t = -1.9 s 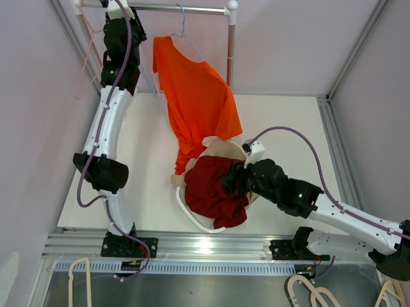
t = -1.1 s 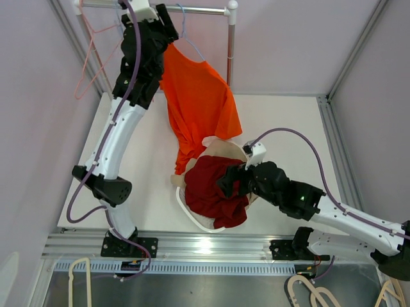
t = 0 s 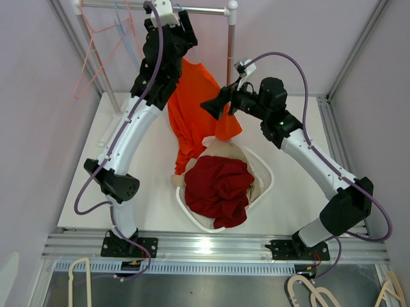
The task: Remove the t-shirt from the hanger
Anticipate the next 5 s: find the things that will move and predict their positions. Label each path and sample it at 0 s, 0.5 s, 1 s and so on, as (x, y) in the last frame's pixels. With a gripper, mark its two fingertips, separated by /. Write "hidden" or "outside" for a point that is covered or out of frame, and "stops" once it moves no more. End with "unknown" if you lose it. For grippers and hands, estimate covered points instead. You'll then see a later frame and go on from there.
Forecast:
orange t-shirt: (198, 107) (194, 116) (194, 114) (192, 111) (188, 106) (185, 122) (184, 124) (187, 130) (189, 135) (181, 138) (179, 124)
light blue wire hanger: (188, 52) (186, 61) (185, 67) (180, 63) (169, 55) (170, 82) (169, 87) (172, 81) (178, 79) (174, 75) (159, 91)
robot's left gripper: (170, 27)/(189, 23) (181, 38)/(197, 35) (183, 37)/(183, 37) (179, 30)/(179, 30) (164, 30)/(164, 30) (167, 58)/(167, 58) (165, 68)/(165, 68) (172, 53)/(172, 53) (171, 51)/(171, 51) (168, 48)/(168, 48) (156, 53)/(156, 53)
robot's right gripper: (201, 105)/(216, 93) (181, 124)/(193, 107) (182, 126)/(194, 110) (193, 131)/(207, 115) (206, 142)/(222, 124) (193, 158)/(210, 138) (184, 146)/(187, 141) (197, 141)/(197, 141) (204, 158)/(204, 158) (169, 166)/(169, 166) (184, 156)/(184, 156)

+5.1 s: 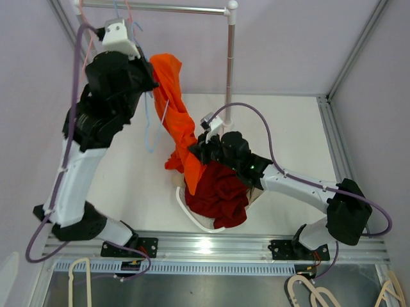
orange t-shirt: (178, 120) (181, 133) (188, 116) (195, 103) (200, 104) (229, 93) (241, 154) (234, 182) (231, 187) stops
light blue wire hanger: (154, 95) (130, 146) (126, 164) (121, 172) (101, 179) (154, 148) (172, 96) (168, 65) (163, 53) stops
robot's left gripper: (151, 65)/(151, 65) (139, 123)/(139, 123) (125, 136)/(125, 136) (120, 149)/(120, 149) (90, 154)/(90, 154) (154, 123)/(154, 123) (170, 60)/(170, 60) (156, 34)/(156, 34) (156, 23)/(156, 23) (153, 15)/(153, 15) (153, 17)/(155, 17)
robot's right gripper: (189, 147)/(189, 147) (190, 112)/(190, 112) (189, 79)/(189, 79) (206, 38)/(206, 37) (203, 48)/(203, 48) (255, 31)/(255, 31) (242, 124)/(242, 124) (220, 187)/(220, 187) (218, 203)/(218, 203) (215, 204)/(221, 202) (219, 189)/(236, 184)

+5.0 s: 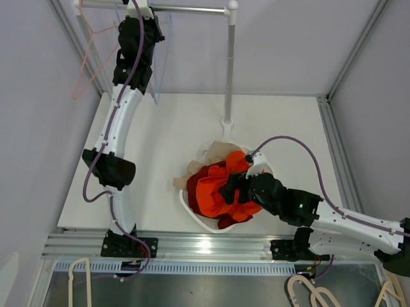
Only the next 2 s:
robot's left gripper: (152, 18)/(156, 17) (150, 25)/(160, 24) (118, 32)/(149, 28) (91, 133)/(119, 132) (99, 170)/(124, 171)
robot's right gripper: (219, 189)/(237, 184) (221, 186)/(241, 179) (221, 165)/(244, 155) (243, 164)/(266, 155) (260, 170)/(284, 161)

